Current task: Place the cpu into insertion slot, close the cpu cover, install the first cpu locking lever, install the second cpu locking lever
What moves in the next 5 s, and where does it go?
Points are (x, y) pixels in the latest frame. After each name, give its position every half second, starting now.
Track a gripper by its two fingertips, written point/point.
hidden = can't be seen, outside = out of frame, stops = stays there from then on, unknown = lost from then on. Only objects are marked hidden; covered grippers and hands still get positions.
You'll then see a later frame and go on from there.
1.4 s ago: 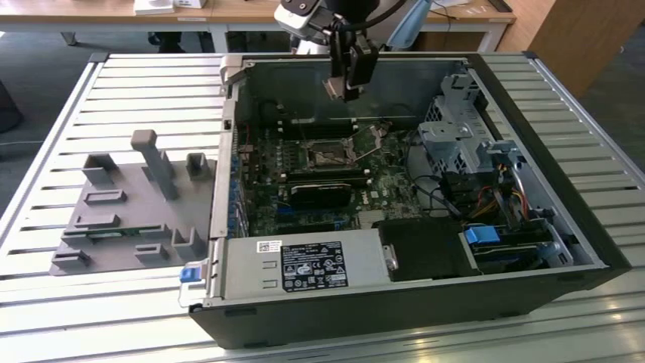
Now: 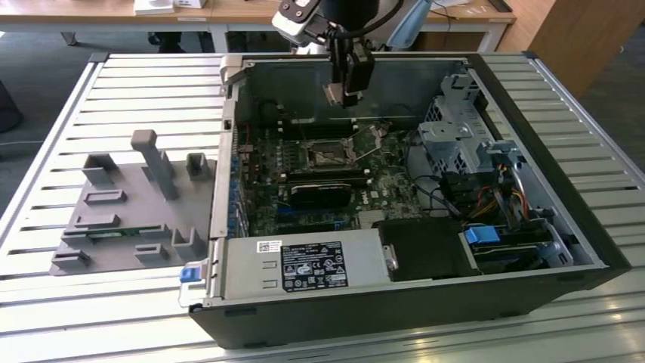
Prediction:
silver square CPU: (343, 93) (343, 95) (343, 97) (342, 99) (342, 102) (342, 104) (341, 106) (341, 108) (341, 111) (341, 113) (341, 116)
gripper: (348, 114)/(340, 95) (348, 116)/(339, 97) (347, 118)/(339, 99) (347, 120)/(339, 101) (347, 122)/(339, 103) (347, 124)/(338, 105) (346, 126)/(338, 107) (346, 128)/(337, 109) (345, 130)/(337, 112) stops

